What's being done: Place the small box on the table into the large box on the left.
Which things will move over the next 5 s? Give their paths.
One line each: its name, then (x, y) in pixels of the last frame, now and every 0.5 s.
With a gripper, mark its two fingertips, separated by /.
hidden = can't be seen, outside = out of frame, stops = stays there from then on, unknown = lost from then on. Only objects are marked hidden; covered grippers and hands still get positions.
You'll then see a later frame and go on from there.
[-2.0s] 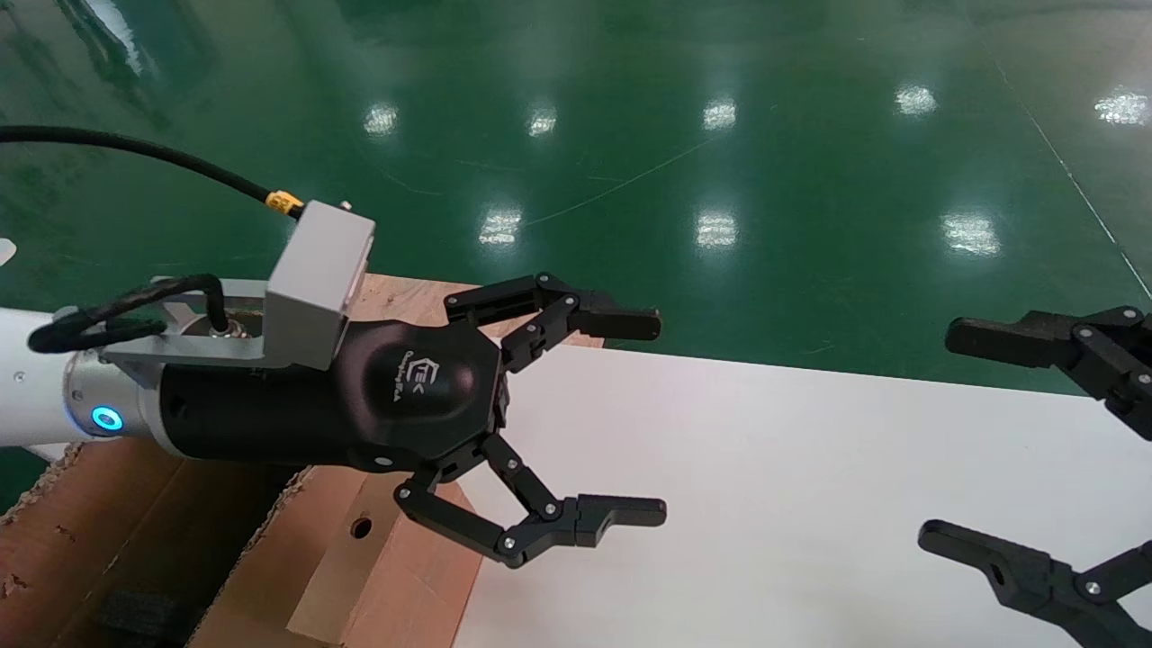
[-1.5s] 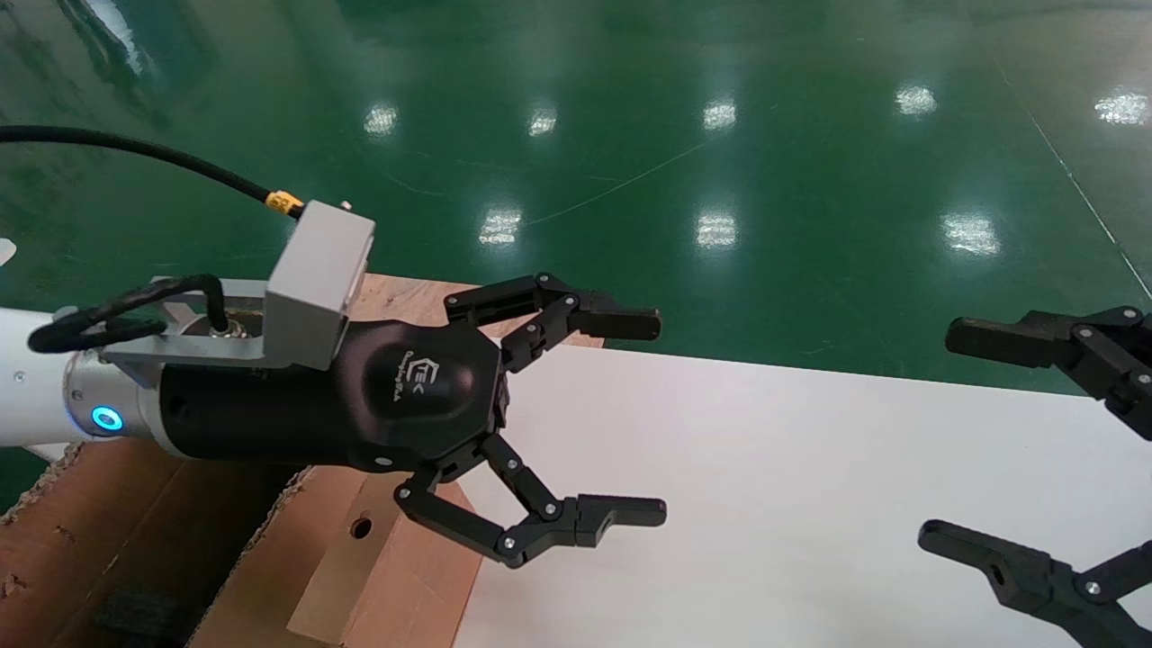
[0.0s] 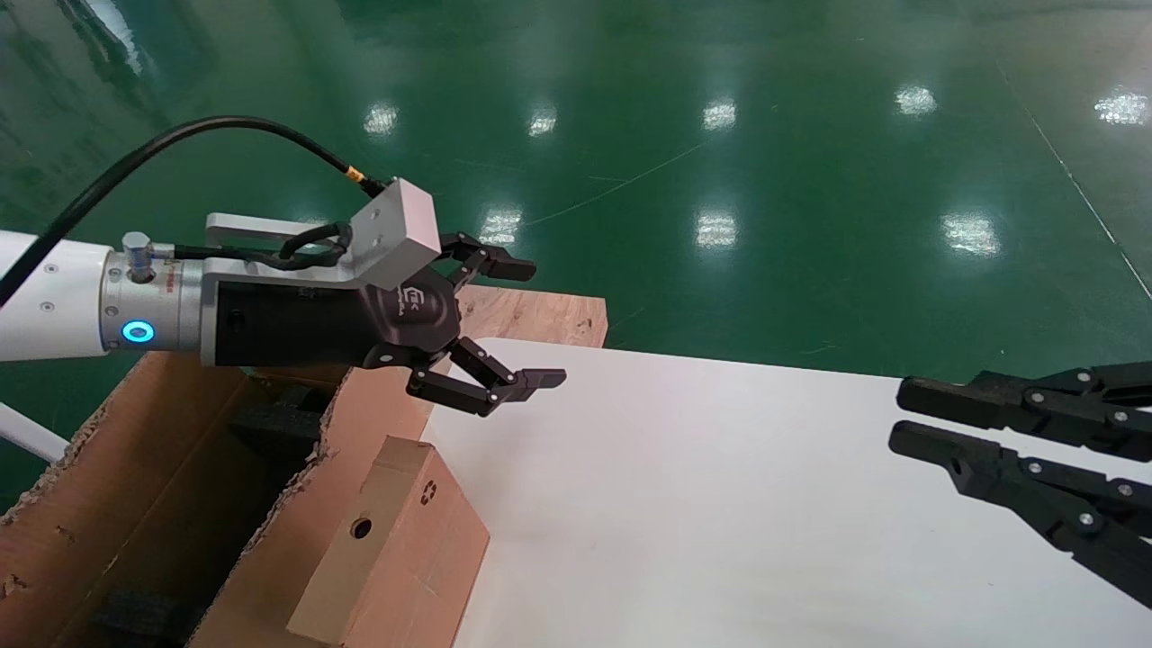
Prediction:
robot's left gripper: (574, 356)/(556, 263) (544, 356)/(528, 272) (517, 359)/(501, 280) (527, 348)/(501, 280) (496, 390)/(464, 328) (492, 437)/(461, 376) (485, 450)/(452, 388) (474, 419)/(438, 357) (465, 429)/(432, 363) (448, 447)/(418, 378) (437, 470)/(409, 397)
robot's right gripper: (1132, 511)/(1143, 439) (1130, 480)/(1132, 464) stops

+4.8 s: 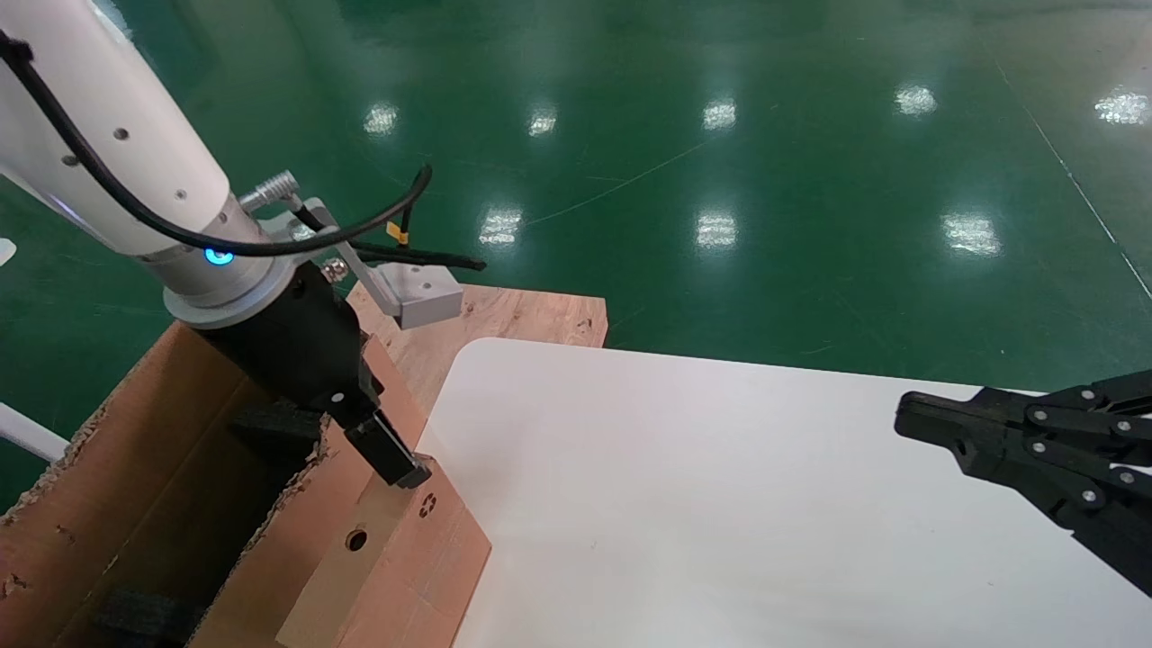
small cardboard box: (387, 574) (387, 574) (387, 574) (387, 574) (386, 573) (386, 573) (387, 574) (382, 571) (364, 565) (409, 427) (298, 300)
robot's left gripper: (440, 464)/(413, 392) (426, 496)/(400, 422) (413, 559)/(391, 478) (424, 576)/(401, 496) (436, 548)/(404, 476) (437, 543)/(402, 474) (437, 543)/(403, 474) (435, 540)/(405, 479) (431, 528)/(413, 492) (453, 421)/(443, 407) (408, 173)/(396, 163)
robot's right gripper: (1131, 476)/(1133, 466) (1131, 476)/(1133, 466) (1131, 476)/(1133, 466) (1131, 476)/(1133, 466) (1131, 476)/(1133, 466) (1132, 476)/(1133, 465) (1132, 478)/(1134, 463) (1134, 508)/(1145, 438) outside outside outside

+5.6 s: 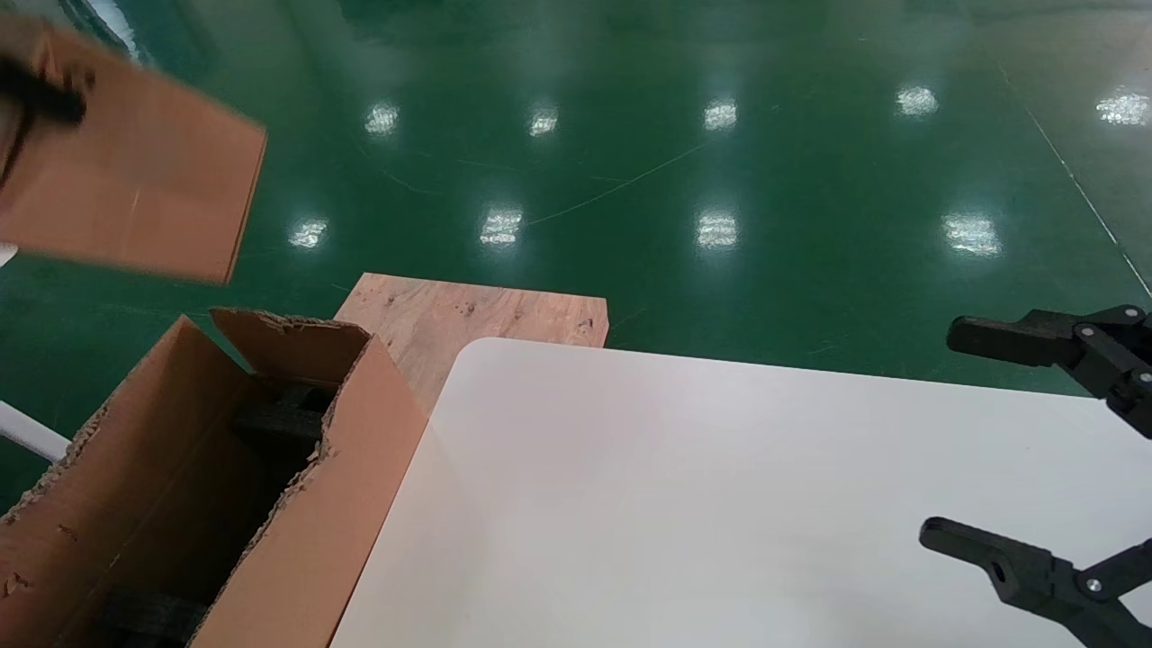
small cardboard box: (119, 151) (152, 369) (147, 427) (133, 446) (122, 463) (110, 481) (101, 500) (92, 503) (93, 480) (97, 474) (104, 472)
robot's left gripper: (176, 123)/(161, 114) (212, 328)/(203, 321) (195, 384)/(188, 380) (187, 402)/(181, 398) (178, 407)/(172, 403) (162, 421)/(156, 418) (152, 436)/(146, 433) (142, 442)/(136, 439) (138, 422)/(131, 419) (139, 414)/(132, 411) (143, 416)/(128, 410)

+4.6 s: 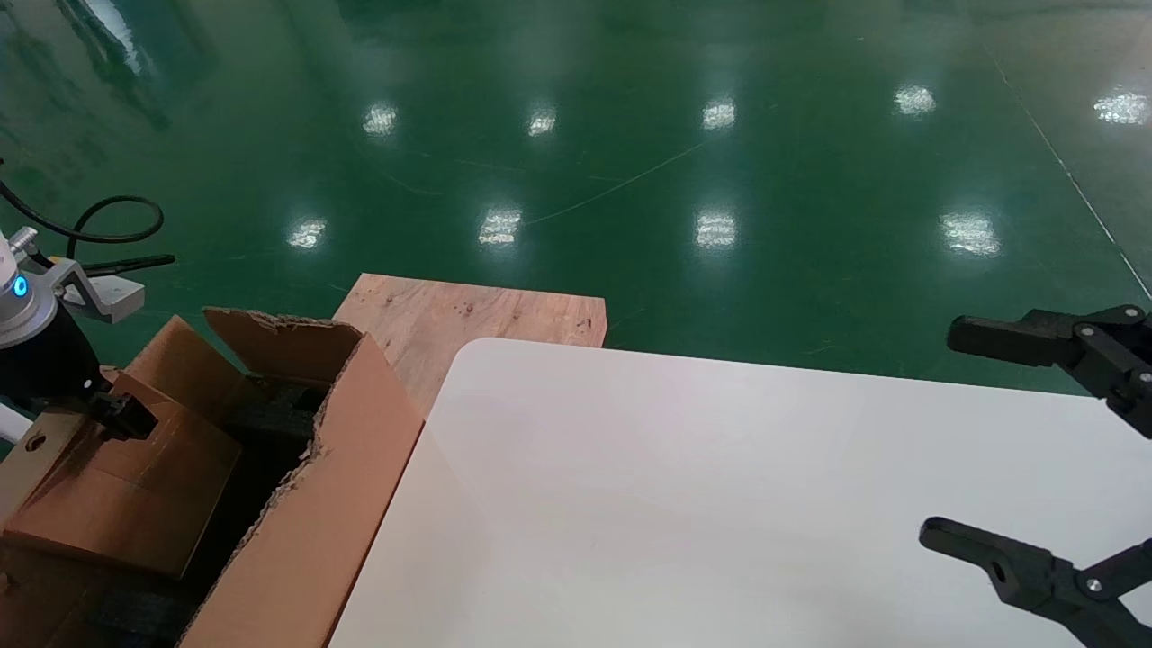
small cardboard box: (97, 473) (106, 472) (207, 513) (247, 529) stops
robot's left gripper: (139, 414)/(132, 411) (144, 416)/(126, 409) (156, 420)/(110, 402) (247, 384)/(191, 357) (447, 394)/(406, 354) (506, 422)/(469, 376) (621, 512)/(595, 451) (729, 573)/(714, 482) (757, 560)/(754, 434) (691, 509)/(694, 346) (665, 497)/(668, 324)

